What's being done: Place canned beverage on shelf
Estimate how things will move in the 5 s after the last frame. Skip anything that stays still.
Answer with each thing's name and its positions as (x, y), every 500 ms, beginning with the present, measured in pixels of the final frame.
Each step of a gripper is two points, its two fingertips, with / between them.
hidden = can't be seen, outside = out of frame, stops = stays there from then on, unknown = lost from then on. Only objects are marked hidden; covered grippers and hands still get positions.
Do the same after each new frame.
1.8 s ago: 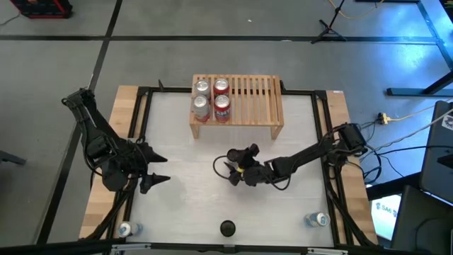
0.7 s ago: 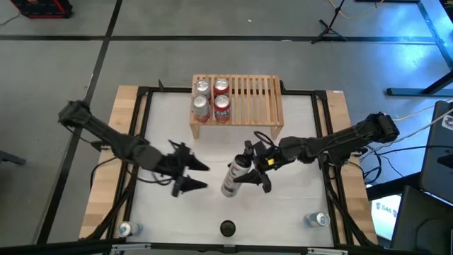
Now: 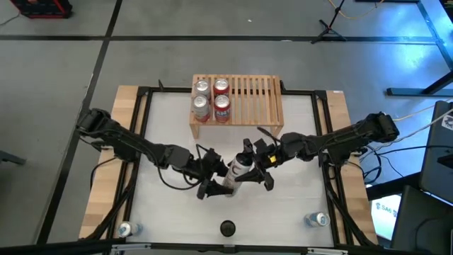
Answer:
white can with black top: (236, 175) (236, 175) (237, 168) (237, 161) (238, 149) (245, 119) (246, 98) (242, 95) stops
robot's left gripper: (237, 178)/(233, 192) (238, 178)/(234, 186) (237, 161)/(239, 170) (237, 158)/(239, 167) (234, 154)/(236, 166) (208, 148)/(207, 161) (198, 133)/(198, 146) (198, 126)/(199, 138) (197, 123)/(200, 135) stops
robot's right gripper: (234, 178)/(229, 167) (233, 176)/(228, 164) (234, 159)/(234, 144) (230, 153)/(230, 142) (234, 149)/(233, 138) (242, 116)/(245, 105) (238, 93)/(239, 83) (234, 93)/(234, 83) (232, 94)/(232, 84) (231, 94)/(232, 80) (236, 84)/(238, 69)

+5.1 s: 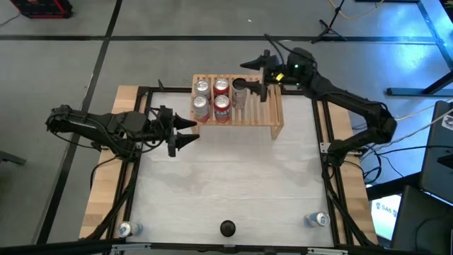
white can with black top: (227, 227) (227, 227) (227, 227) (227, 227) (227, 227) (227, 227) (227, 227) (226, 224) (226, 221) (225, 221) (232, 192)
robot's left gripper: (198, 124)/(200, 135) (199, 137)/(201, 148) (200, 161)/(199, 174) (199, 187)/(200, 200) (203, 209)/(205, 222) (212, 213)/(213, 226) (218, 210)/(219, 224) (219, 213)/(220, 227) (220, 215)/(220, 230) (222, 217)/(221, 231) (203, 211)/(203, 224)
robot's right gripper: (239, 81)/(241, 66) (245, 121)/(241, 104) (250, 177)/(248, 159) (259, 205)/(254, 188) (256, 224)/(252, 206) (236, 233)/(235, 215) (227, 237)/(226, 219) (224, 233)/(225, 215) (223, 231)/(223, 213) (222, 228)/(222, 215) (222, 218)/(221, 205)

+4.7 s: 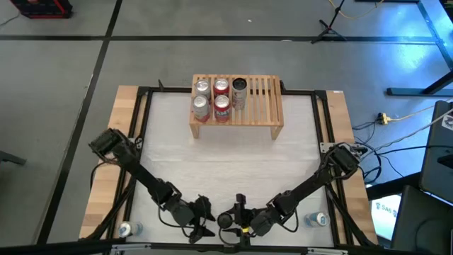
white can with black top: (224, 221) (238, 173) (248, 131) (247, 118) (242, 115) (240, 113) (241, 111) stops
robot's left gripper: (217, 221)/(216, 235) (198, 200)/(196, 214) (188, 182)/(185, 196) (193, 172)/(192, 185) (194, 168)/(194, 181) stops
robot's right gripper: (222, 227)/(222, 215) (221, 194)/(222, 181) (244, 138)/(249, 126) (242, 125)/(245, 114) (239, 117)/(242, 107) (238, 117)/(240, 107) (239, 118)/(240, 108) (237, 116)/(238, 106) (235, 117)/(236, 105) (236, 115)/(238, 101) (239, 102)/(241, 85)

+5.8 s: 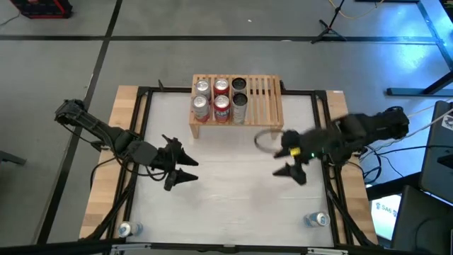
blue and silver can: (316, 220) (316, 220) (316, 220) (316, 220) (316, 220) (307, 224) (295, 223) (283, 221) (271, 218) (251, 192) (244, 179)
robot's left gripper: (199, 165)/(199, 178) (199, 166)/(197, 180) (199, 166)/(197, 180) (199, 166)/(197, 180) (198, 167)/(196, 182) (198, 168)/(196, 182) (200, 170)/(198, 184) (200, 172)/(198, 186) (206, 169)/(206, 184) (215, 166)/(214, 179) (228, 171)/(227, 185)
robot's right gripper: (272, 172)/(273, 157) (310, 210)/(320, 198) (318, 220)/(331, 208) (321, 221)/(337, 213) (314, 224)/(329, 216) (313, 224)/(327, 215) (308, 240)/(310, 222) (315, 238)/(313, 223) (283, 226)/(284, 215) (254, 197)/(256, 185) (250, 186)/(252, 174)

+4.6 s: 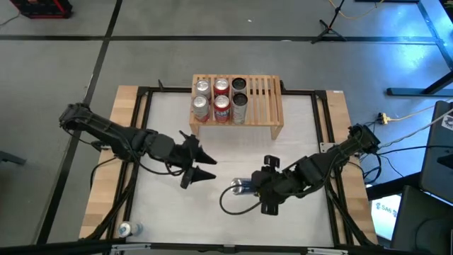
blue and silver can: (247, 186) (243, 178) (241, 178) (240, 176) (238, 176) (236, 176) (232, 175) (230, 173) (229, 175) stops
robot's left gripper: (217, 164)/(216, 177) (230, 172)/(228, 186) (231, 166)/(231, 180) (231, 166)/(231, 180) (230, 170)/(228, 183) (229, 168)/(227, 181) (228, 166)/(226, 179) (225, 163)/(225, 177) (223, 168)/(223, 178) (226, 167)/(226, 182) (227, 167)/(227, 182)
robot's right gripper: (255, 194)/(256, 182) (250, 186)/(252, 174) (248, 187)/(250, 176) (247, 185)/(250, 174) (244, 184)/(246, 173) (243, 184)/(245, 173) (238, 184)/(240, 173) (240, 187)/(242, 176) (238, 190)/(240, 179) (237, 191)/(239, 180) (233, 190)/(235, 179)

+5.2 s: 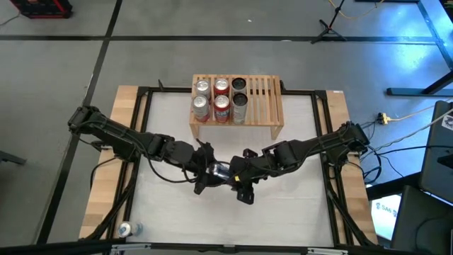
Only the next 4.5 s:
blue and silver can: (225, 173) (219, 168) (207, 150) (202, 132) (193, 121) (196, 116) (205, 118) (207, 119) (230, 114) (261, 110)
robot's left gripper: (227, 169)/(227, 180) (218, 162)/(216, 172) (209, 144)/(203, 157) (202, 126)/(194, 137) (194, 117)/(183, 128) (197, 113)/(187, 123) (206, 113)/(199, 123) (207, 114)/(199, 127) (194, 111)/(188, 125) (187, 116)/(181, 131)
robot's right gripper: (233, 191)/(236, 178) (254, 193)/(256, 172) (249, 162)/(250, 142) (243, 143)/(244, 122) (218, 123)/(221, 99) (211, 134)/(211, 106) (211, 130)/(212, 104) (212, 122)/(213, 105) (227, 115)/(229, 99) (259, 106)/(263, 94)

